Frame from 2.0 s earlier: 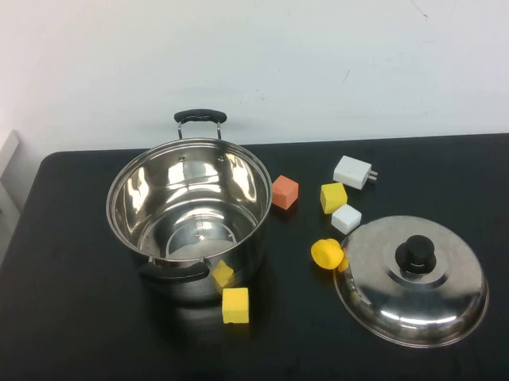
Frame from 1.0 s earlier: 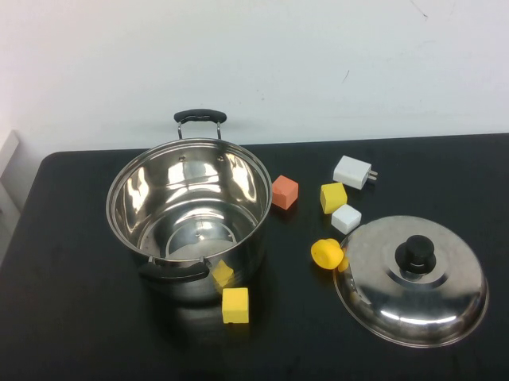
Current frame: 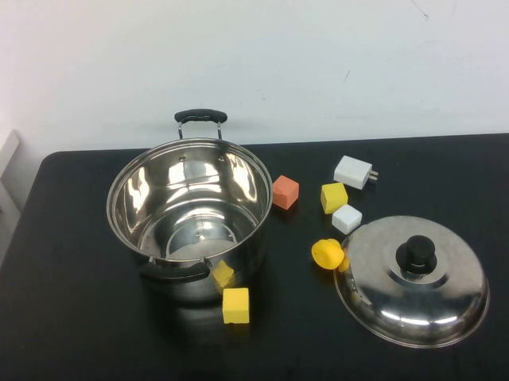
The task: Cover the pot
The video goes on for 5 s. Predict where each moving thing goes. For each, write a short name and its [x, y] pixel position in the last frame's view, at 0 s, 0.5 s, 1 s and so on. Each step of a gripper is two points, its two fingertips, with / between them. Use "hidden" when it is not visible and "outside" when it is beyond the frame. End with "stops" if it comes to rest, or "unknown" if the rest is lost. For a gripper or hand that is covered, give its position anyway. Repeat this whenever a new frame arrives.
steel pot lid with black knob: [411, 281] [411, 281] [411, 281] [411, 281] [411, 281] [415, 248] [359, 182] [216, 154] [192, 180] [192, 192] [183, 197]
yellow rubber duck: [328, 253] [328, 253] [328, 253] [328, 253] [327, 253] [330, 254] [333, 256] [330, 255] [332, 256] [337, 257] [341, 259]
robot's right gripper: outside outside outside [420, 229]/[465, 215] [393, 271]/[431, 259] [404, 253]/[428, 246] [371, 138]/[399, 126] [190, 131]/[212, 115] [171, 161]/[192, 147] [171, 165]/[193, 153] [164, 173]/[185, 160]

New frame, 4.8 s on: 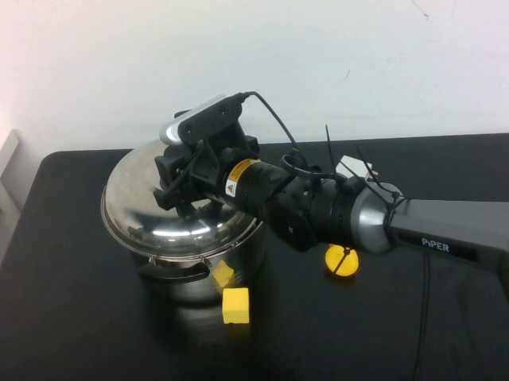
robot's right gripper: [163, 170]/[185, 158] [164, 173]/[185, 160] [165, 172]/[186, 159] [166, 172]/[187, 159] [167, 174]/[188, 161] [158, 154]/[192, 133] [252, 90]/[253, 90] [417, 189]/[418, 189] outside outside outside

